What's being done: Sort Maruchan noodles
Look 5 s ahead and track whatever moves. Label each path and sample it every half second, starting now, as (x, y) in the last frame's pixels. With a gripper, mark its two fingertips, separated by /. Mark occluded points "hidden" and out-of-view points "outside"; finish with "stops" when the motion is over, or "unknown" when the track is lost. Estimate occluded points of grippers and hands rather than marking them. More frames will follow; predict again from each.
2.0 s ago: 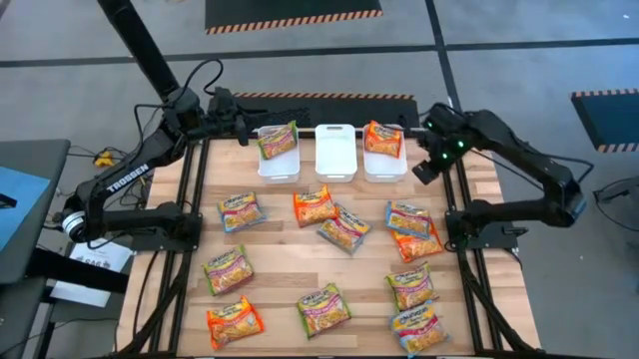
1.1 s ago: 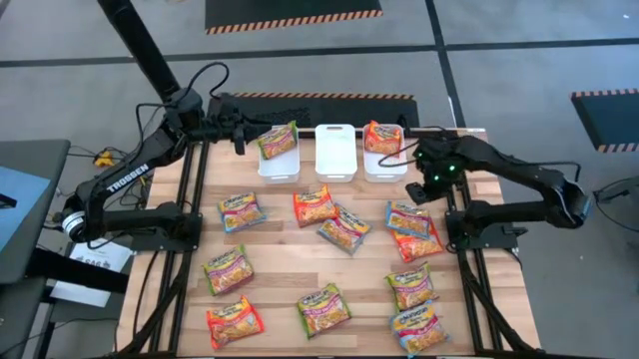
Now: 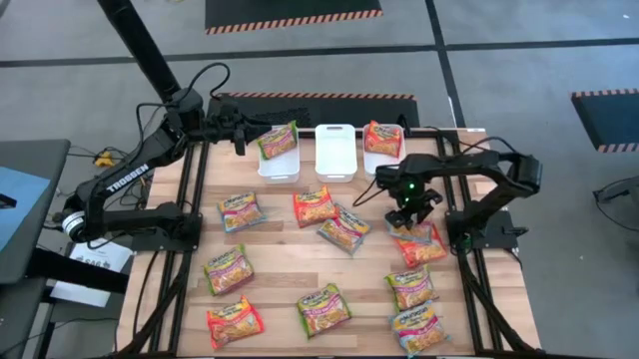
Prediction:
blue noodle packet: (409, 226) (410, 228) (404, 220) (385, 195) (360, 160) (334, 125) (327, 118) (330, 125) (334, 132) stops
robot's right gripper: (407, 228)/(419, 222) (409, 230)/(414, 227) (407, 222)/(407, 222) (393, 209)/(393, 209) (365, 164)/(365, 164) (335, 128)/(335, 128) (332, 125)/(332, 125) (336, 134)/(337, 133) (338, 134)/(340, 132) (336, 136)/(341, 131) (333, 134)/(339, 127)

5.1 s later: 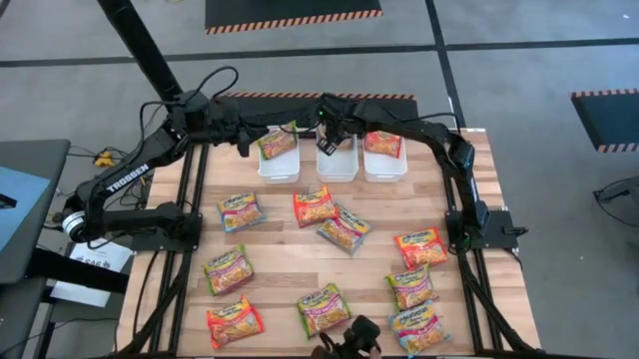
green noodle packet: (228, 270) (228, 270) (228, 270) (228, 270) (228, 270) (228, 270) (228, 270) (228, 270) (230, 271) (237, 272) (246, 266)
robot's left gripper: (267, 127)/(269, 130) (263, 147)/(265, 150) (256, 178)/(257, 181) (233, 214)/(236, 220) (226, 226)/(229, 232) (228, 239)/(232, 247) (225, 243)/(229, 252) (216, 258)/(219, 266) (223, 261)/(227, 268) (226, 264)/(228, 268) (238, 261)/(238, 261)
robot's right gripper: (332, 133)/(338, 127) (339, 130)/(343, 123) (348, 137)/(353, 130) (343, 162)/(349, 155) (339, 187)/(345, 179) (329, 190)/(335, 182) (329, 198)/(335, 189) (329, 207)/(334, 198) (329, 206)/(334, 197) (325, 202)/(330, 193) (325, 201)/(330, 192)

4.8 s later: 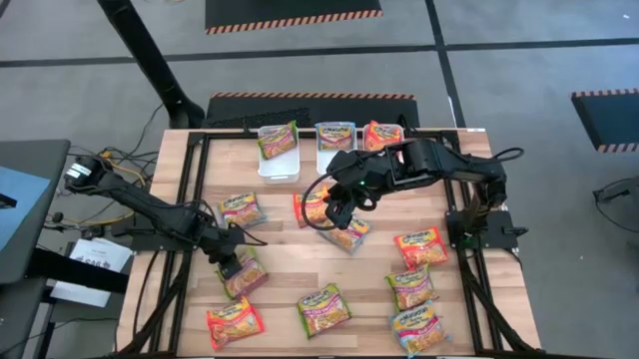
green noodle packet: (242, 273) (253, 256) (264, 238) (269, 182) (275, 141) (276, 142) (278, 144) (278, 144) (277, 147) (277, 150) (278, 153)
robot's left gripper: (232, 264)/(232, 265) (244, 253)/(244, 253) (255, 233)/(255, 233) (259, 178)/(259, 178) (263, 139)/(263, 139) (270, 136)/(270, 136) (272, 140)/(272, 140) (274, 140)/(274, 140) (272, 139)/(272, 140) (270, 131)/(271, 137) (274, 123)/(277, 129)
robot's right gripper: (325, 201)/(330, 192) (325, 197)/(330, 188) (325, 188)/(331, 179) (325, 164)/(332, 156) (329, 135)/(336, 127) (336, 121)/(342, 113) (337, 119)/(343, 111) (338, 120)/(344, 111) (338, 119)/(344, 111) (338, 119)/(344, 111) (345, 122)/(351, 113)

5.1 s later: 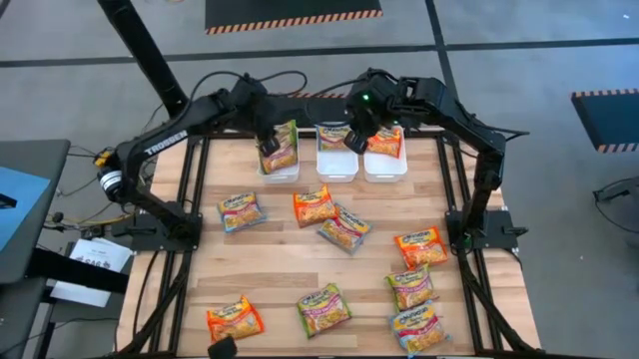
orange noodle packet: (420, 247) (420, 247) (420, 247) (420, 247) (420, 247) (420, 247) (420, 249) (417, 247) (411, 242) (395, 211) (386, 159)
robot's left gripper: (274, 127)/(277, 132) (262, 138)/(264, 144) (247, 155)/(249, 161) (249, 166)/(251, 172) (251, 173)/(252, 180) (251, 172)/(252, 179) (251, 172)/(252, 178) (251, 172)/(252, 178) (251, 172)/(252, 178) (250, 167)/(252, 173) (248, 161)/(250, 167)
robot's right gripper: (349, 125)/(355, 116) (357, 149)/(364, 141) (378, 196)/(387, 189) (401, 234)/(412, 228) (408, 246)/(425, 241) (409, 253)/(425, 249) (409, 253)/(425, 250) (411, 251)/(417, 251) (406, 247)/(407, 247) (385, 220)/(385, 220) (380, 156)/(380, 155)

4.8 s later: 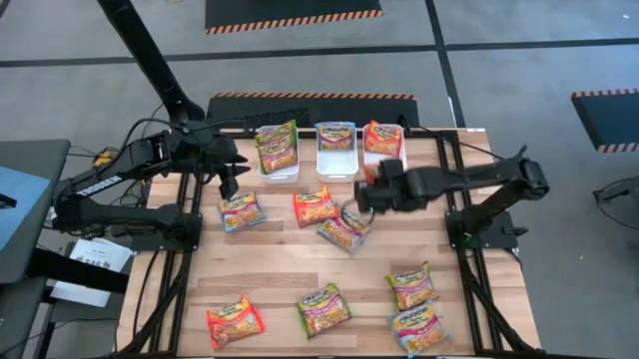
orange noodle packet: (383, 178) (389, 129) (385, 133) (383, 138) (383, 141) (383, 151) stops
robot's left gripper: (248, 161)/(250, 168) (244, 148)/(247, 155) (242, 116)/(247, 123) (237, 110)/(243, 116) (237, 110)/(243, 116) (237, 110)/(243, 116) (236, 113)/(241, 118) (245, 130)/(248, 136) (247, 154)/(249, 160) (250, 176)/(251, 182) (256, 174)/(259, 181)
robot's right gripper: (378, 180)/(378, 180) (386, 132)/(386, 132) (387, 135)/(388, 135) (382, 141)/(383, 141) (383, 140)/(388, 140) (377, 142)/(388, 141) (362, 131)/(373, 128) (350, 147)/(360, 141) (353, 197)/(362, 188) (357, 231)/(367, 222) (364, 216)/(374, 208)

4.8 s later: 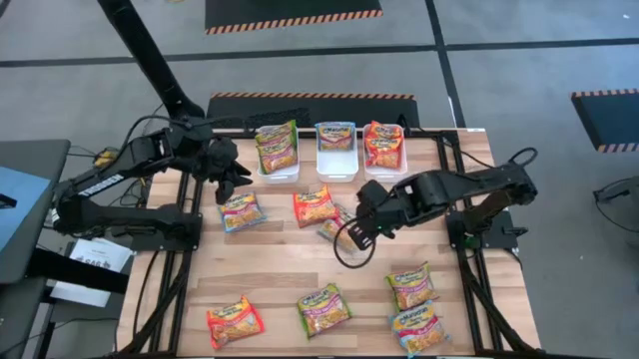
blue noodle packet: (241, 211) (241, 211) (241, 211) (241, 211) (241, 211) (245, 211) (254, 214) (270, 206) (288, 189) (287, 197) (283, 206)
robot's left gripper: (251, 174)/(252, 181) (252, 187)/(255, 193) (234, 185)/(238, 191) (237, 203)/(242, 207) (238, 208)/(242, 212) (239, 212)/(241, 213) (253, 213)/(253, 213) (273, 208)/(273, 208) (290, 185)/(290, 185) (295, 178)/(295, 178) (288, 184)/(289, 187)
robot's right gripper: (359, 226)/(369, 218) (376, 200)/(385, 191) (387, 186)/(395, 174) (389, 174)/(396, 162) (385, 167)/(393, 155) (382, 161)/(389, 152) (383, 160)/(389, 152) (382, 159)/(388, 152) (378, 150)/(383, 143) (367, 144)/(373, 135) (363, 145)/(370, 136)

